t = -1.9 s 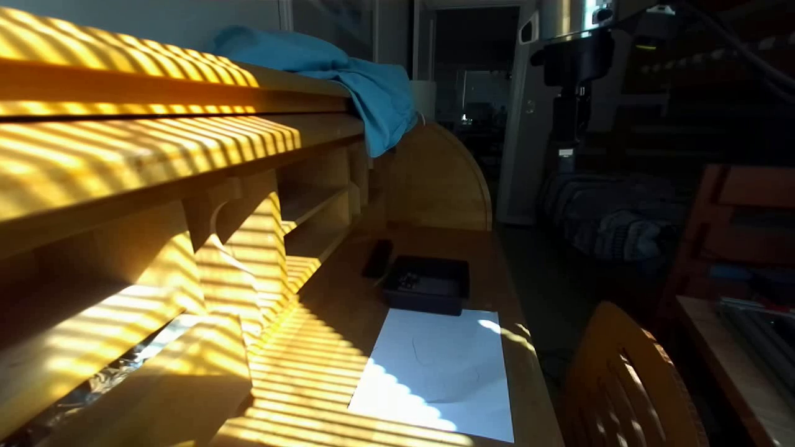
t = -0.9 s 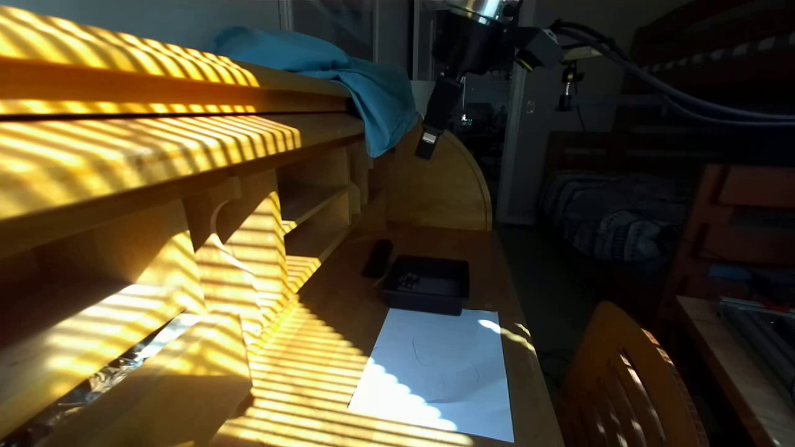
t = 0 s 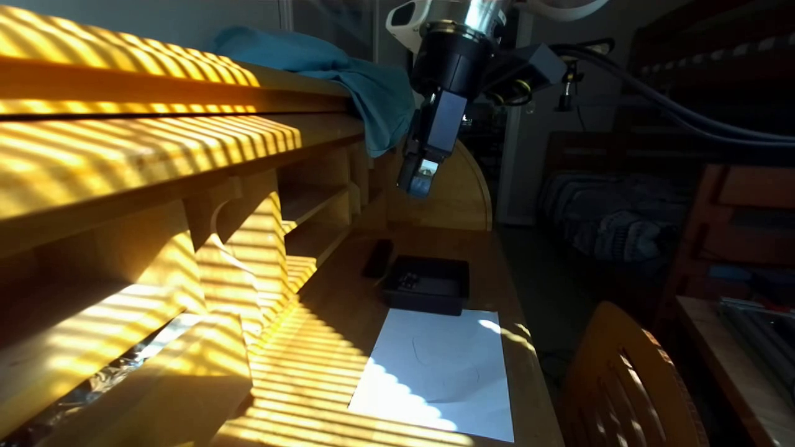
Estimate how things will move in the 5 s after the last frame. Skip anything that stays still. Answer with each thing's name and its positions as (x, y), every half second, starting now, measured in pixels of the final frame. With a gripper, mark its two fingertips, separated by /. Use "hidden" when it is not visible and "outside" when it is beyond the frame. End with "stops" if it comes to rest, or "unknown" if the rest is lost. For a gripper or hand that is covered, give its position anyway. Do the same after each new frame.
gripper: (404, 189)/(414, 197) (393, 202)/(401, 209) (351, 262)/(352, 268) (377, 282)/(373, 281) (385, 281)/(371, 285) (383, 293)/(380, 310) (360, 306)/(352, 333) (354, 319)/(347, 355) stops

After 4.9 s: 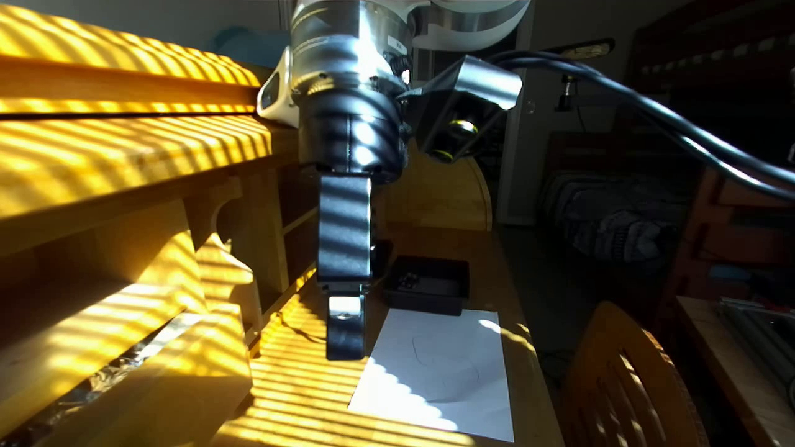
gripper: (353, 319)/(346, 355) (367, 405)/outside outside (415, 428)/outside (414, 430)/outside (414, 430)/outside (414, 430)/outside (414, 430)/outside (413, 429)/outside (400, 384)/outside (433, 386)/outside

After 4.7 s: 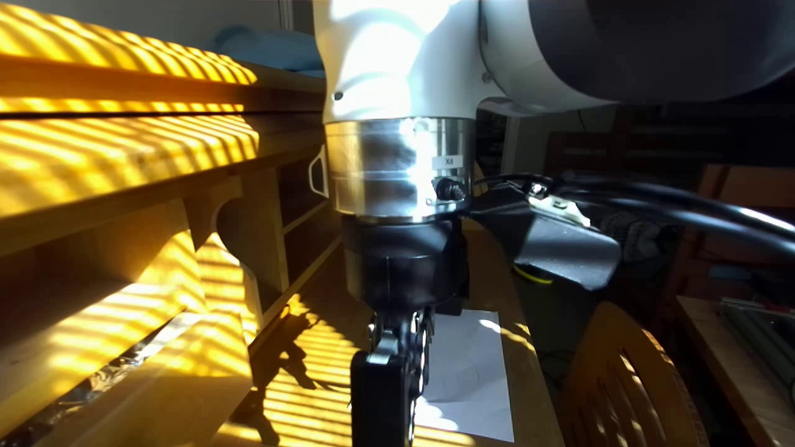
gripper: (414, 380)/outside (436, 380)/outside (420, 376)/outside (415, 380)/outside (418, 387)/outside (419, 388)/outside (424, 401)/outside (416, 403)/outside (405, 424)/outside outside outside

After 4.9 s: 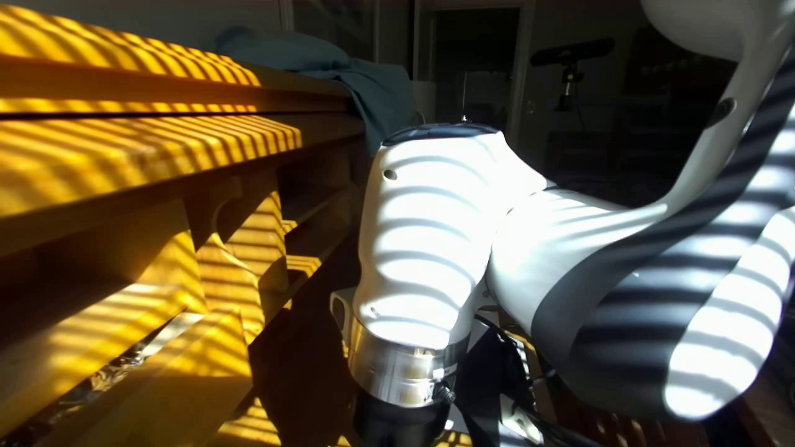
orange pen: hidden hidden hidden hidden hidden hidden hidden hidden (467, 405) (471, 389) (473, 380)
gripper: outside outside outside outside outside outside (411, 442)/outside (454, 430)/(451, 435) (463, 391)/(459, 395) (470, 379)/(467, 382) (467, 368)/(463, 371)

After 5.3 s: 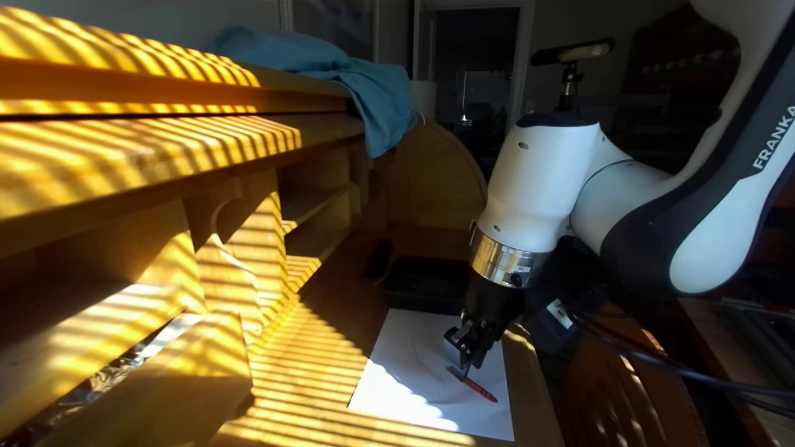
orange pen: (472, 385) (470, 386) (470, 386) (470, 386) (470, 386) (470, 386) (470, 386) (469, 386) (464, 378) (454, 355) (444, 333)
gripper: (472, 362)/(458, 373) (481, 345)/(450, 368) (480, 331)/(446, 355) (463, 329)/(429, 353) (463, 346)/(430, 373) (464, 352)/(433, 380) (458, 361)/(436, 381) (447, 368)/(440, 375) (444, 368)/(440, 371) (431, 329)/(427, 332) (425, 312)/(421, 314)

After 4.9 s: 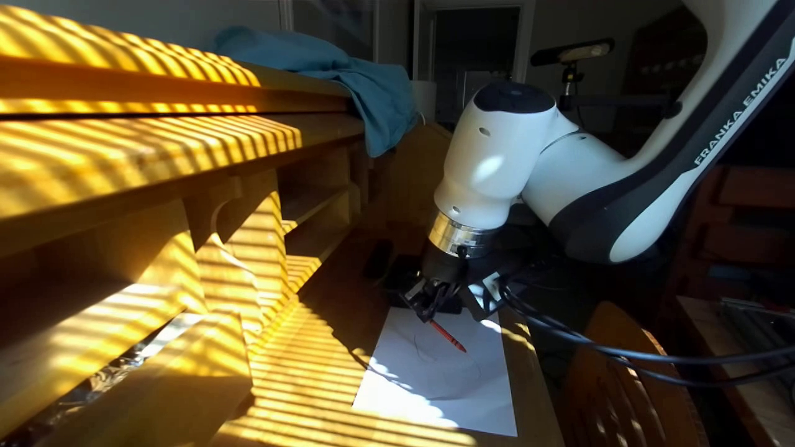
orange pen: (445, 334) (444, 327) (447, 311) (437, 290) (423, 300) (410, 317) (395, 336) (394, 353) (392, 357) (394, 356) (399, 350)
gripper: (426, 314)/(422, 316) (423, 309)/(419, 311) (430, 286)/(426, 289) (429, 271)/(425, 274) (408, 277)/(404, 279) (386, 295)/(382, 298) (375, 311)/(371, 314) (374, 326)/(370, 329) (372, 331)/(368, 334) (372, 330)/(368, 333) (379, 322)/(376, 325)

